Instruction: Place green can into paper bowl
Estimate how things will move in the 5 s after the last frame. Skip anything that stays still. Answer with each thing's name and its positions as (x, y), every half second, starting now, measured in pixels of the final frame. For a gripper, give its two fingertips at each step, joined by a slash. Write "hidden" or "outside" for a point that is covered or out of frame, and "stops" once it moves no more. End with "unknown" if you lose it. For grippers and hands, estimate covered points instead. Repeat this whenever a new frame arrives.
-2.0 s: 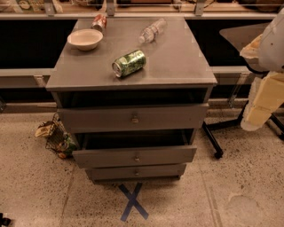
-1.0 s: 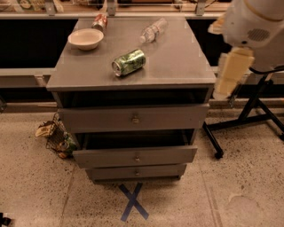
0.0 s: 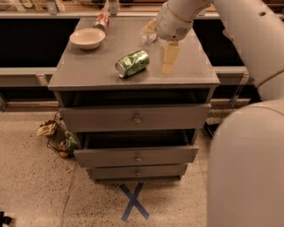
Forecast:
green can: (132, 64) (130, 63) (130, 64) (129, 63) (125, 60) (124, 60) (122, 60) (122, 60) (120, 58) (119, 56) (117, 54)
robot gripper: (165, 76)/(142, 32) (147, 76)/(123, 35) (138, 74)/(117, 41) (133, 70)/(117, 46) (130, 66)/(119, 51) (129, 65)/(119, 51) (127, 66)/(117, 52) (127, 66)/(116, 52) (125, 64)/(115, 50) (124, 62)/(114, 48) (122, 59)/(113, 45)

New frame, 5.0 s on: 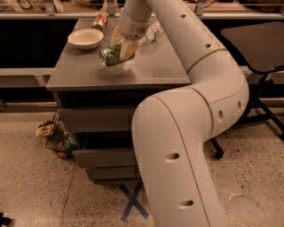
green can: (117, 54) (111, 37) (100, 35) (89, 35) (84, 33) (98, 24) (105, 16) (101, 13) (98, 9) (91, 15) (88, 18)
robot gripper: (122, 59)/(113, 45) (114, 43)/(107, 27) (101, 39)/(98, 26) (89, 38)/(88, 26) (83, 36)/(83, 25) (95, 27)/(96, 17) (101, 19)/(102, 10) (97, 17)/(99, 8) (94, 14)/(96, 5) (88, 19)/(90, 10) (85, 22)/(87, 13)

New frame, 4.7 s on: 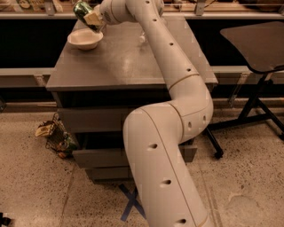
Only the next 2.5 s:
green can: (89, 17) (88, 19) (87, 25) (87, 32) stops
robot gripper: (86, 20)/(88, 12) (84, 22)/(87, 13) (81, 25)/(85, 16) (76, 29)/(84, 18) (79, 19)/(88, 10) (94, 10)/(102, 2)

